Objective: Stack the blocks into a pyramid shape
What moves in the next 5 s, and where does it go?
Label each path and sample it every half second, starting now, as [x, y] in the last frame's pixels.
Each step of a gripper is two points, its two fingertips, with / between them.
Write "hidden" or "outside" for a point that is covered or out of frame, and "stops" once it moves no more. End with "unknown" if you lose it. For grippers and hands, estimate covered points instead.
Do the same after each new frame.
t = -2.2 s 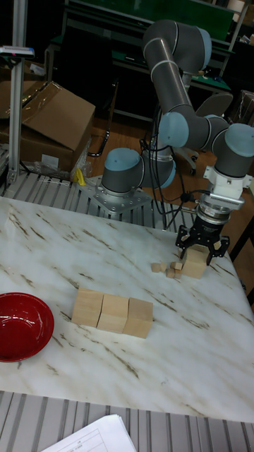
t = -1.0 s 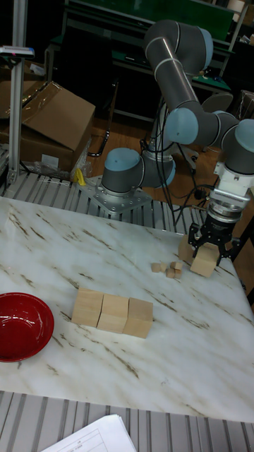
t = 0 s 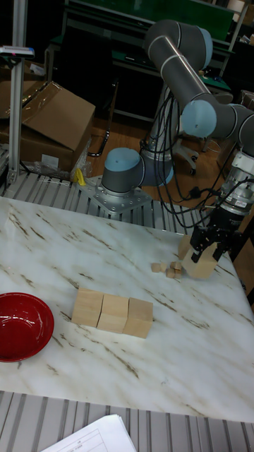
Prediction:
large wooden cube: [200, 263] [198, 265] [197, 268] [197, 270] [202, 270] [207, 270] [204, 273] [193, 280] [186, 288] [179, 296] [179, 295]
black two-finger gripper: [194, 262]/[216, 260] [196, 266]/[212, 260] [199, 269]/[209, 260] [201, 272]/[207, 261] [204, 272]/[212, 261] [207, 272]/[216, 262] [203, 276]/[213, 264] [193, 284]/[202, 271] [186, 292]/[195, 278] [180, 301]/[188, 285] [180, 301]/[189, 285]

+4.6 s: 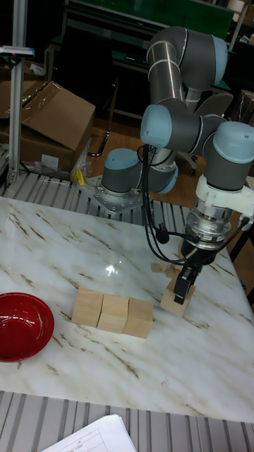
large wooden cube: [178, 297] [180, 295] [182, 293] [178, 290] [148, 282] [144, 284] [145, 289] [147, 293] [130, 289] [110, 282] [89, 275]
black two-finger gripper: [178, 303]/[187, 287] [180, 301]/[189, 284] [182, 298]/[191, 282] [177, 295]/[187, 279] [149, 288]/[157, 271] [144, 289]/[152, 273] [145, 293]/[154, 277] [146, 297]/[156, 280] [130, 292]/[139, 276] [111, 286]/[118, 269] [92, 280]/[97, 263]

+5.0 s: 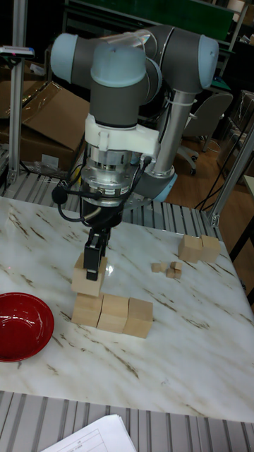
large wooden cube: [89, 275] [94, 280] [97, 282] [99, 282] [100, 283] [102, 285] [103, 286] [105, 287] [103, 288] [102, 289] [101, 290]
black two-finger gripper: [92, 280]/[97, 263] [97, 285]/[102, 268] [101, 287]/[105, 270] [103, 289]/[107, 271] [105, 290]/[109, 272] [107, 292]/[111, 274] [109, 294]/[112, 276] [110, 296]/[114, 277] [109, 297]/[112, 278] [107, 298]/[111, 280] [106, 299]/[110, 280]

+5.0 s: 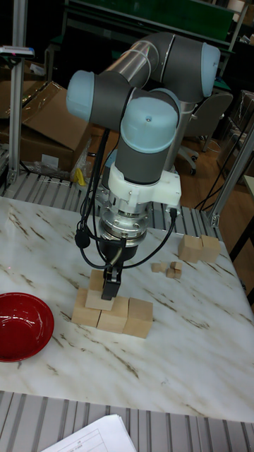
large wooden cube: [101, 290] [102, 291] [102, 292] [103, 293] [103, 293] [103, 294] [103, 294] [103, 294] [104, 294] stops
black two-finger gripper: [106, 299]/[110, 280] [107, 300]/[111, 281] [108, 301]/[111, 282] [108, 301]/[112, 283] [108, 302]/[112, 284] [108, 302]/[112, 284] [108, 303]/[112, 284] [108, 303]/[112, 285] [109, 303]/[113, 285] stops

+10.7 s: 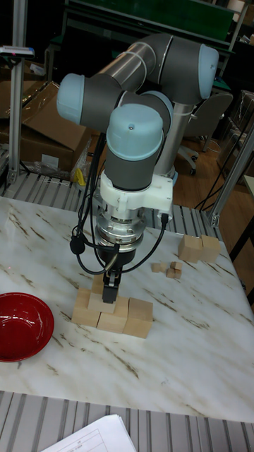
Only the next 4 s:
black two-finger gripper: [108, 303]/[112, 284] [108, 302]/[112, 283] [108, 302]/[112, 283] [108, 302]/[112, 282] [108, 304]/[112, 281] [108, 306]/[112, 280] [105, 299]/[113, 268] [108, 284]/[128, 259] [111, 270]/[144, 252]

